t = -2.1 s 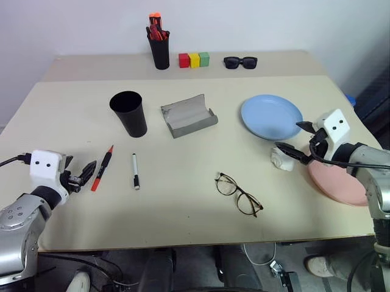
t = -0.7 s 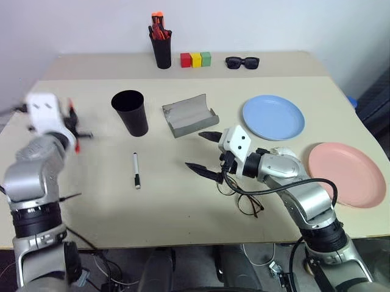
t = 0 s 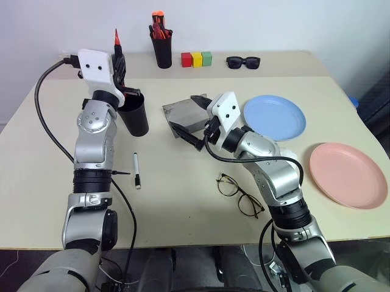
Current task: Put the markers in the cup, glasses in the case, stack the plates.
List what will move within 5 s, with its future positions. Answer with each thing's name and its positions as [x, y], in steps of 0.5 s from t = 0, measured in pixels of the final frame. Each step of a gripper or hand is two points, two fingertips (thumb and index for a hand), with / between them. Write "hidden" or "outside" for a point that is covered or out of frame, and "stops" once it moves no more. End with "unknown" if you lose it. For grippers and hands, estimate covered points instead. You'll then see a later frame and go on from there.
red and black marker: [120, 64] hidden [136, 113] stops
white marker with black cap: [136, 172] [136, 172] [136, 172] [136, 172] [135, 172] [129, 172] [73, 61] hidden hidden [128, 114] [128, 114]
left gripper: [116, 46]/[120, 46] [118, 72]/[129, 74] [118, 97]/[131, 97] [122, 131]/[137, 131] [125, 158]/[140, 157] [127, 156]/[132, 155] [67, 44]/[73, 44] [112, 50]/[120, 52] [132, 52]/[144, 56] [186, 105]/[196, 112] [191, 123]/[198, 128]
right gripper: [190, 97]/[169, 122] [190, 99]/[168, 123] [189, 101]/[167, 126] [188, 105]/[168, 130] [188, 108]/[168, 133] [188, 108]/[168, 133] [194, 80]/[170, 101] [191, 88]/[169, 109] [192, 93]/[170, 115] [227, 113]/[211, 141] [245, 119]/[228, 145]

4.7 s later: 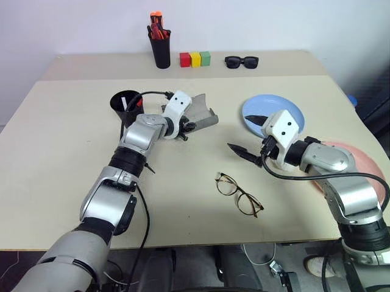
gray glasses case: [190, 117] [193, 118] [194, 129] [196, 140] [197, 147] stops
thin-framed eyeglasses: [239, 195] [239, 195] [240, 193] [241, 192] [242, 192] [242, 192] [244, 190] [237, 181] [215, 162] [201, 152] [200, 153]
left gripper: [186, 119]/[196, 125] [195, 127]/[199, 130] [189, 138]/[194, 147] [184, 150]/[188, 165] [174, 158]/[180, 176] [172, 164]/[178, 183] [177, 171]/[182, 191] [170, 171]/[176, 189] [151, 164]/[162, 179] [154, 147]/[163, 156] [180, 122]/[184, 125]
right gripper: [244, 117]/[227, 144] [246, 120]/[229, 146] [245, 143]/[232, 161] [243, 167]/[236, 176] [242, 179]/[239, 182] [246, 175]/[239, 191] [248, 178]/[242, 190] [238, 174]/[235, 178] [214, 157]/[212, 160] [204, 141]/[201, 150] [215, 141]/[211, 159]

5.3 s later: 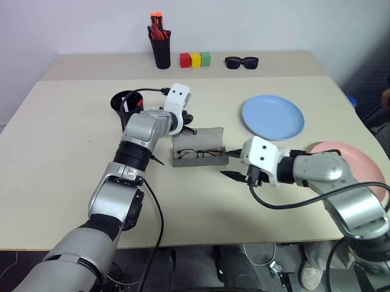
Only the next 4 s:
gray glasses case: [199, 148] [199, 150] [201, 157] [202, 162] stops
blue plate: [273, 117] [273, 117] [273, 117] [273, 117] [305, 109] [353, 175] [353, 175] [352, 175] [349, 173]
crumpled white paper ball: [283, 159] hidden hidden [283, 159] [286, 159] [286, 159] [306, 167] [332, 177] [349, 179]
left gripper: [190, 116]/[193, 118] [191, 124]/[194, 127] [192, 134]/[195, 137] [192, 142]/[194, 145] [193, 131]/[196, 133] [216, 140]/[218, 142] [211, 142]/[213, 145] [203, 143]/[205, 145] [187, 142]/[190, 144]
right gripper: [224, 153]/[219, 172] [244, 141]/[235, 155] [255, 133]/[247, 143] [263, 130]/[259, 136] [294, 131]/[291, 137] [334, 190]/[328, 198] [341, 181]/[325, 191] [346, 175]/[334, 186] [350, 155]/[335, 159]
human hand: [388, 108]/[383, 106] [382, 109]/[375, 108] [380, 109]/[374, 109] [378, 108]/[372, 108] [386, 108]/[381, 108] [379, 107]/[376, 104] [378, 109]/[374, 106] [378, 109]/[373, 107] [374, 108]/[369, 106]

